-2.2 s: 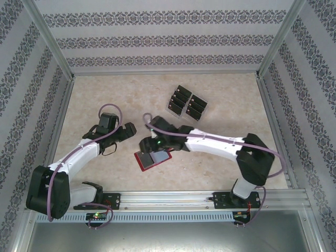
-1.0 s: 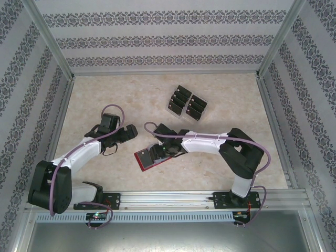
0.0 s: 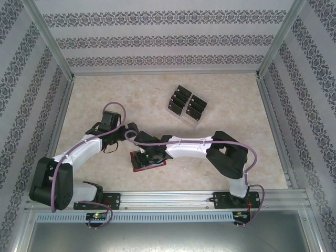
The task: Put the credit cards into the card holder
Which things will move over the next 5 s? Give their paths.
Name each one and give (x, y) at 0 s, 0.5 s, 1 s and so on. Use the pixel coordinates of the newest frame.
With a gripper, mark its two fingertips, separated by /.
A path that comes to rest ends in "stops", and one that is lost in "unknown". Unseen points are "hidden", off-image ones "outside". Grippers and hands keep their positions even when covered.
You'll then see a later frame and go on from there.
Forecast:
red card holder: (148, 159) (146, 160) (146, 160) (147, 158) (154, 155) (160, 152) stops
robot's left gripper: (119, 136)/(135, 130) (120, 127)/(135, 121) (121, 127)/(136, 122) (121, 133)/(136, 127) (121, 133)/(136, 127) (125, 133)/(140, 128) (128, 142)/(144, 138) stops
robot's right gripper: (136, 165)/(144, 162) (122, 170)/(131, 165) (147, 157)/(156, 154) (148, 158)/(156, 154) (157, 153)/(166, 149) (162, 144)/(172, 140) (180, 107)/(187, 106) (190, 108)/(196, 106) (193, 110)/(198, 109) (193, 114)/(197, 112) (193, 114)/(197, 113)

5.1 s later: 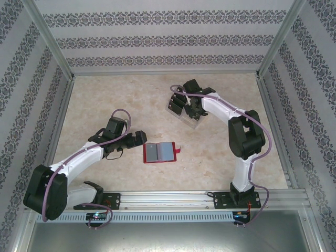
clear card stand with black cards: (187, 105) (187, 105) (190, 105) (191, 104) (192, 103) stops
black credit card: (193, 114) (193, 114) (193, 113) (187, 120) (181, 131) (175, 141) (168, 146) (170, 149) (169, 149) (166, 147) (163, 148)
robot's left gripper: (129, 143)/(145, 139) (129, 144)/(145, 139) (129, 144)/(145, 139) (129, 144)/(145, 139) (131, 145)/(148, 144) (131, 151)/(149, 154) (132, 149)/(150, 152) (132, 150)/(150, 153) stops
robot's right gripper: (193, 114)/(197, 112) (193, 113)/(196, 112) (194, 113)/(195, 112) (193, 109)/(193, 109) (184, 106)/(184, 106) (178, 143)/(179, 143) (170, 147)/(170, 147) (172, 150)/(172, 150) (173, 150)/(173, 150) (169, 148)/(169, 148) (164, 149)/(164, 149)

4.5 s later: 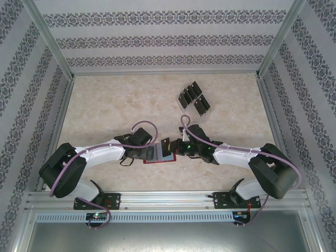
black credit card: (166, 147) (163, 148) (160, 149) (161, 150) (161, 151) (161, 151) (162, 151) (160, 151) (159, 151) (158, 152) (156, 152)
robot's right gripper: (169, 148)/(169, 148) (164, 149)/(165, 149) (162, 149)/(162, 149) (164, 151)/(164, 151) (164, 151)/(164, 151) (165, 151)/(165, 151) (166, 151)/(166, 152) (164, 152)/(164, 152) (163, 152)/(163, 152) (161, 152)/(161, 152) (159, 153)/(159, 153)

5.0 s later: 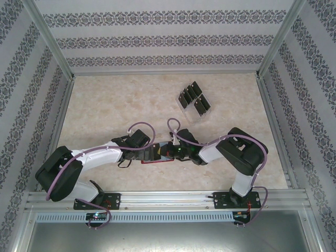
black credit card: (156, 152) (154, 152) (154, 152) (153, 152) (153, 152) (152, 152) (153, 152) (153, 152) (153, 152) (149, 154) (148, 153)
robot's left gripper: (128, 152)/(146, 153) (128, 152)/(146, 153) (128, 152)/(146, 153) (128, 152)/(146, 153) (128, 152)/(146, 153) (127, 152)/(146, 153) (130, 149)/(148, 150) (139, 148)/(157, 150) (141, 148)/(159, 151) (137, 150)/(155, 153) (134, 151)/(152, 153)
robot's right gripper: (159, 153)/(159, 153) (157, 153)/(157, 153) (154, 152)/(157, 153) (155, 151)/(160, 153) (153, 152)/(159, 154) (155, 152)/(162, 154) (165, 152)/(165, 152) stops

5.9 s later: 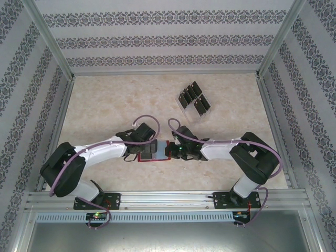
robot's left gripper: (134, 145)/(152, 145) (128, 144)/(147, 144) (124, 148)/(143, 148) (124, 149)/(142, 149) (123, 150)/(142, 150) (124, 149)/(142, 149) (124, 149)/(142, 149) (121, 146)/(139, 144) (120, 144)/(138, 141) (121, 142)/(139, 140) (129, 149)/(147, 149)
robot's right gripper: (166, 153)/(166, 153) (165, 147)/(170, 148) (164, 153)/(169, 154) (164, 157)/(169, 158) (164, 156)/(168, 157) (163, 156)/(167, 157) (165, 157)/(165, 157) (157, 149)/(157, 149) (145, 154)/(146, 154) (150, 140)/(157, 140) (184, 110)/(192, 110)

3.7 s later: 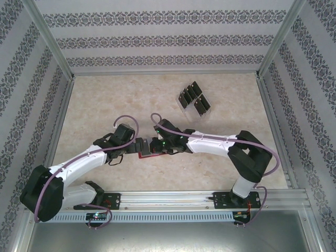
black credit card: (200, 107) hidden hidden hidden (200, 107) (200, 107) (200, 107) (200, 107) (199, 106) (194, 105) (175, 120)
robot's left gripper: (121, 146)/(139, 144) (119, 143)/(137, 140) (125, 145)/(143, 143) (128, 150)/(146, 150) (127, 151)/(145, 151) stops
robot's right gripper: (151, 150)/(151, 150) (141, 155)/(147, 155) (172, 118)/(179, 120) (189, 107)/(197, 105) (196, 105)/(203, 103) (198, 107)/(202, 105) (198, 104)/(201, 103) (198, 104)/(200, 103) (200, 105)/(200, 104) (197, 96)/(197, 96) (168, 125)/(168, 125)

